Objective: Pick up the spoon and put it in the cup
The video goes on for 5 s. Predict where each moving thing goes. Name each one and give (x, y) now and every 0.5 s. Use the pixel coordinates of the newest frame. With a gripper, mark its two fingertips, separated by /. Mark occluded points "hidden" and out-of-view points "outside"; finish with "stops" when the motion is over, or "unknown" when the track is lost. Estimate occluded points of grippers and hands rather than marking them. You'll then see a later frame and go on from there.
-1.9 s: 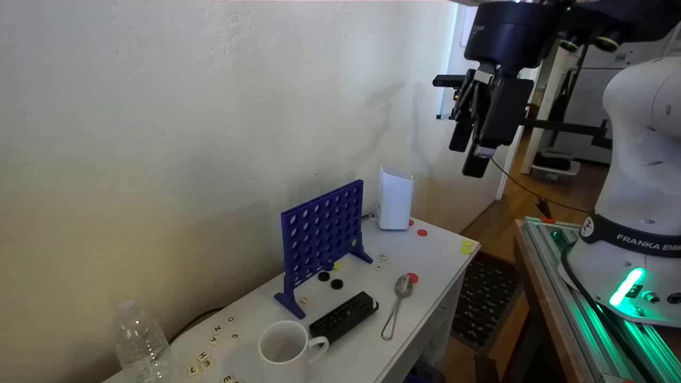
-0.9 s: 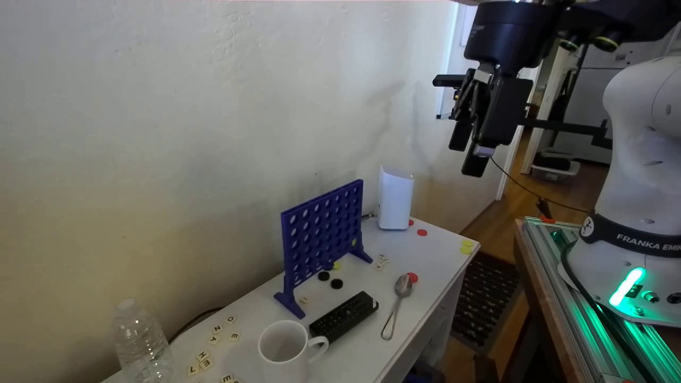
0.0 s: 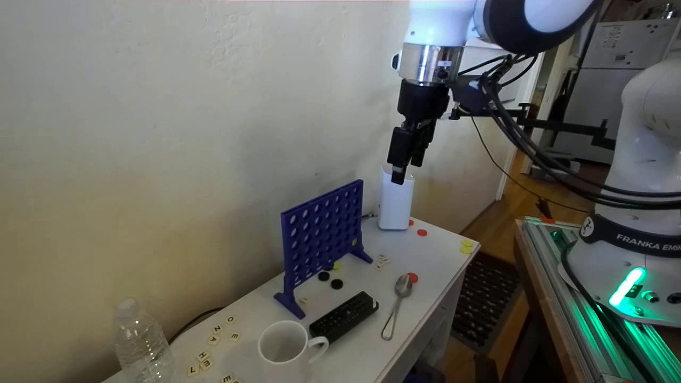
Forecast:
gripper: (414, 164)/(397, 181) (392, 183)/(382, 199) (398, 187)/(406, 203) (398, 188)/(409, 204) (400, 219)/(425, 238) (408, 265)/(440, 281) (410, 275)/(443, 291) (401, 285)/(439, 297) (387, 297)/(425, 311) (382, 296)/(415, 307) (386, 305)/(402, 311)

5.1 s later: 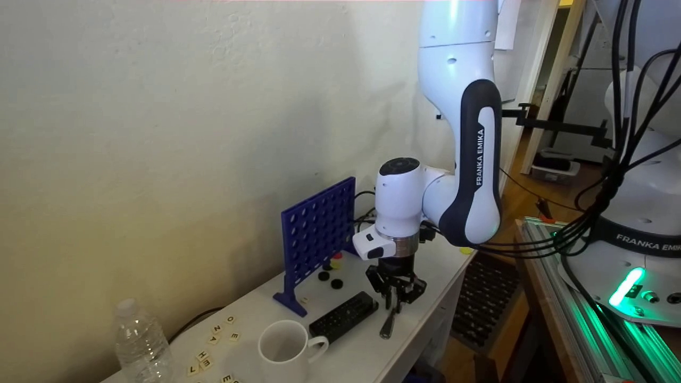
metal spoon: (395, 305) hidden hidden hidden (307, 333) (276, 293) (272, 294) (269, 295) (262, 298) (255, 302) (252, 308)
gripper: (388, 305)/(398, 309) (416, 310)/(420, 311) (423, 358)/(429, 360) outside (288, 319)/(294, 325) (273, 301)/(277, 306) (274, 300)/(276, 305) (266, 297)/(268, 302) (231, 300)/(232, 305) (234, 302)/(235, 307) (245, 308)/(246, 313)

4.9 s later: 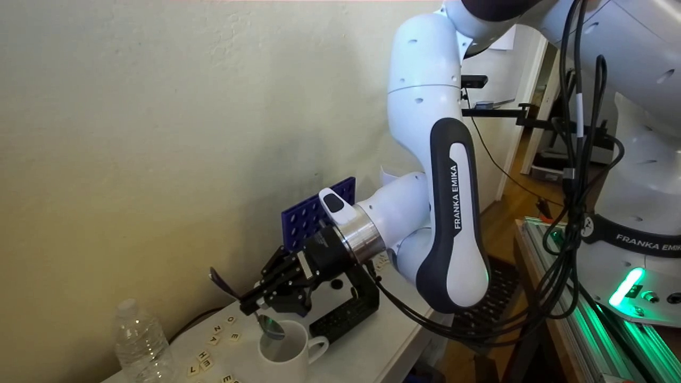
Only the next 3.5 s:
metal spoon: (249, 305) (260, 316) (267, 326) (272, 330) (275, 337) (272, 344) stops
gripper: (243, 307)/(244, 311) (258, 318)/(259, 322) (266, 329)/(267, 334) (273, 334)/(275, 338) (276, 340)/(277, 345) (270, 327)/(281, 355) (278, 292)/(301, 336) (314, 251)/(332, 290)

